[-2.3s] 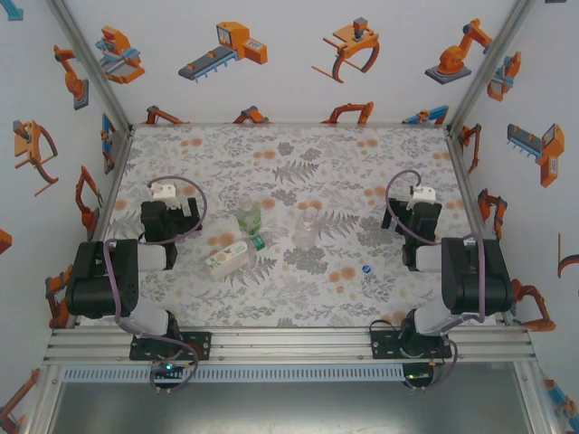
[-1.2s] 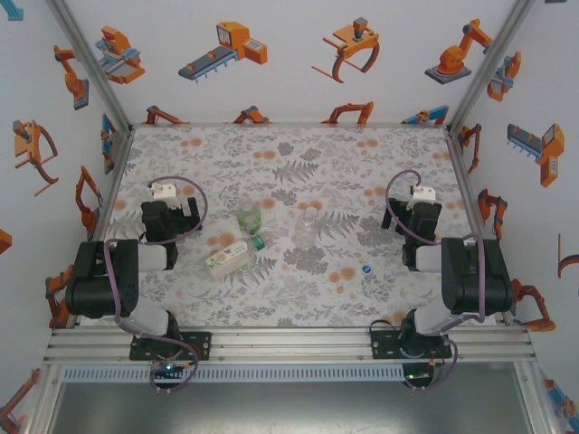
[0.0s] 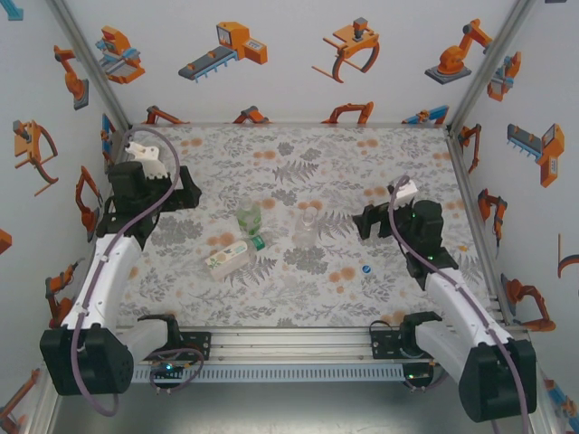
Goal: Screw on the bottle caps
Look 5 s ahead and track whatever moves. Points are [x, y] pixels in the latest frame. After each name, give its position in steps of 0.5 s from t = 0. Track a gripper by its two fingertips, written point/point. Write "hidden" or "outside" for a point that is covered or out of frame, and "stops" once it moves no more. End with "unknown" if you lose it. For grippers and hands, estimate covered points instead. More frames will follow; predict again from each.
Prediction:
clear plastic bottle: [306, 229] [306, 229] [306, 229] [306, 229] [306, 228] [314, 220] [322, 206] [321, 201] [321, 197] stops
robot's left gripper: [165, 180]/[196, 177] [172, 189]/[202, 187] [172, 189]/[201, 187] [171, 190]/[201, 188] [170, 191]/[200, 189] [174, 192]/[205, 192] [237, 175]/[256, 198] [286, 185]/[289, 227] [326, 179]/[328, 220] [333, 188]/[334, 216] [334, 192]/[334, 216]
robot's right gripper: [357, 205]/[383, 196] [316, 232]/[334, 212] [298, 233]/[312, 211] [293, 228]/[304, 209] [293, 223]/[301, 210] [303, 214]/[313, 201] [314, 194]/[326, 180] [317, 193]/[322, 176] [319, 191]/[322, 171] stops

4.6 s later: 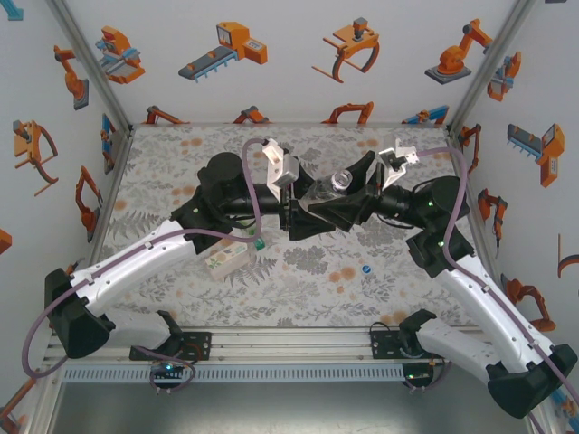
clear plastic bottle: [321, 195] [322, 195] [299, 197] [288, 203] [279, 210] stops
robot's left gripper: [333, 190]/[333, 216] [334, 194]/[334, 217] [304, 195]/[309, 217] [279, 203]/[290, 221] [271, 210]/[282, 226] [275, 212]/[287, 227] stops
robot's right gripper: [319, 190]/[322, 171] [321, 191]/[325, 171] [336, 201]/[349, 177] [347, 216]/[368, 209] [357, 250]/[378, 251] [360, 255]/[376, 256] [359, 251]/[373, 253] [358, 252]/[369, 254] stops

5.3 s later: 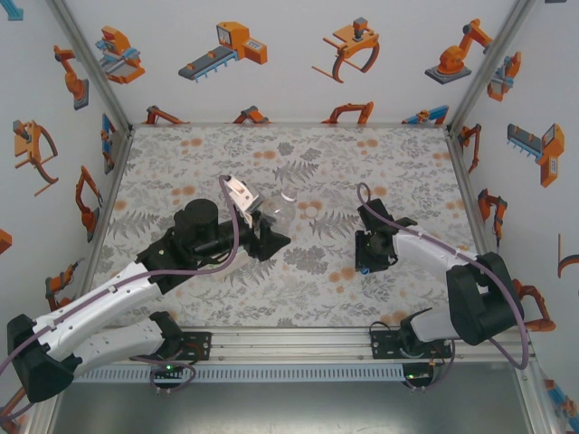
clear plastic bottle: [276, 212] [275, 213] [275, 213] [270, 227] [266, 239] [269, 246] [272, 253] [275, 260] [275, 263] [274, 266] [274, 269]
blue and white bottle cap: [365, 270] [365, 270] [365, 269] hidden [334, 231] [326, 238] [319, 245] [311, 252] [310, 255] [309, 258] [309, 260]
robot's left gripper: [278, 212]/[290, 227] [278, 212]/[290, 227] [277, 213]/[289, 228] [273, 220]/[281, 241] [276, 234]/[279, 256] [282, 246]/[282, 270] [286, 249]/[285, 273] [287, 252]/[286, 275] [287, 254]/[286, 278] [287, 256]/[285, 279] [288, 261]/[286, 284]
robot's right gripper: [357, 255]/[369, 256] [358, 256]/[369, 258] [358, 255]/[368, 256] [343, 223]/[352, 222] [329, 224]/[332, 213] [320, 244]/[319, 230] [312, 255]/[309, 240] [308, 254]/[306, 239] [305, 258]/[303, 243] [304, 261]/[302, 246] [302, 266]/[300, 250]

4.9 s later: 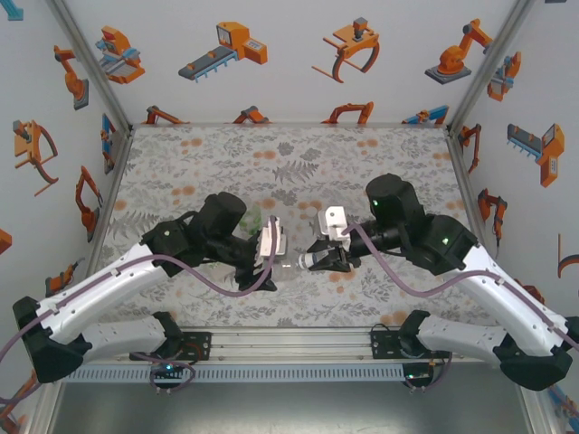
clear plastic bottle: [274, 269] [275, 269] [275, 269] [275, 270] [275, 271] [273, 269] [269, 262] [269, 254] [273, 255] [278, 261] [283, 267]
blue and white bottle cap: [308, 260] [309, 260] [311, 261] [310, 263] [309, 265] [305, 263] [301, 257] [301, 249] [305, 248] [308, 252] [311, 256]
robot's left gripper: [288, 261]/[286, 283] [289, 260]/[286, 283] [289, 260]/[286, 283] [289, 263]/[286, 285] [289, 266]/[285, 288] [284, 263]/[282, 286] [282, 249]/[282, 273] [275, 246]/[277, 269] [283, 246]/[284, 269] [291, 260]/[289, 282] [292, 264]/[290, 284]
robot's right gripper: [303, 265]/[300, 250] [303, 266]/[301, 250] [304, 267]/[302, 251] [302, 270]/[300, 254] [301, 272]/[298, 256] [294, 265]/[295, 252] [296, 233]/[302, 229] [299, 227]/[304, 235] [304, 215]/[317, 225] [317, 232]/[324, 216] [321, 265]/[318, 238]

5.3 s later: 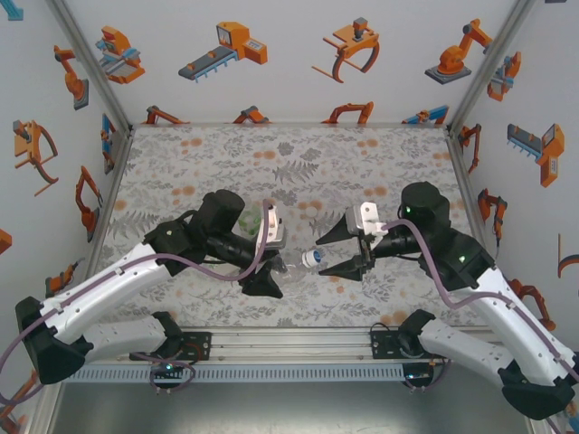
clear plastic bottle: [286, 270] [286, 272] [284, 270] [282, 265] [281, 262] [279, 259] [279, 261] [280, 263] [280, 264] [280, 263] [278, 256]
blue and white bottle cap: [313, 258] [314, 259] [313, 256] [310, 251] [309, 249] [307, 247] [308, 251] [308, 254] [308, 255] [308, 254] [305, 245]
robot's left gripper: [293, 266]/[290, 286] [295, 266]/[291, 286] [295, 267]/[291, 287] [290, 252]/[291, 272] [284, 237]/[289, 258] [284, 240]/[288, 261] [289, 257]/[288, 278] [289, 259]/[288, 280] [290, 259]/[288, 281] [290, 258]/[288, 280] [286, 249]/[287, 271]
robot's right gripper: [318, 266]/[315, 240] [314, 264]/[311, 246] [313, 261]/[311, 247] [306, 231]/[310, 225] [309, 216]/[315, 222] [308, 217]/[320, 219] [313, 252]/[314, 227] [309, 260]/[305, 237] [308, 259]/[304, 240] [306, 256]/[304, 242] [302, 239]/[303, 228]

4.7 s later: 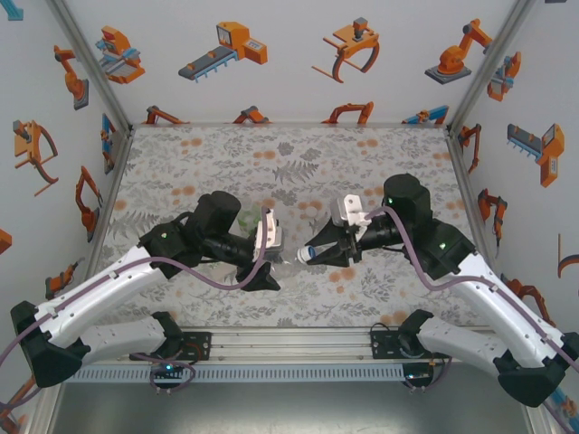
clear plastic bottle: [280, 263] [277, 251] [277, 247] [277, 252] [277, 257] [278, 260] [276, 256] [275, 249] [277, 248] [280, 254] [280, 262]
blue and white bottle cap: [308, 254] [304, 239] [305, 235] [305, 241] [305, 247] [306, 250] [305, 245] [303, 237] [305, 237] [307, 242] [308, 250]
robot's left gripper: [289, 258]/[288, 280] [284, 239]/[288, 261] [283, 237]/[287, 258] [286, 243]/[288, 264] [289, 253]/[287, 276] [289, 253]/[287, 276] [287, 249]/[287, 272] [283, 238]/[287, 259] [283, 239]/[287, 260] [288, 245]/[289, 267] [291, 255]/[290, 277]
robot's right gripper: [305, 255]/[303, 241] [303, 221]/[308, 218] [309, 216]/[314, 223] [307, 219]/[317, 218] [310, 252]/[308, 229] [305, 252]/[303, 235] [302, 241]/[303, 229] [306, 216]/[312, 220] [307, 216]/[315, 224] [311, 213]/[322, 205] [307, 254]/[304, 228]

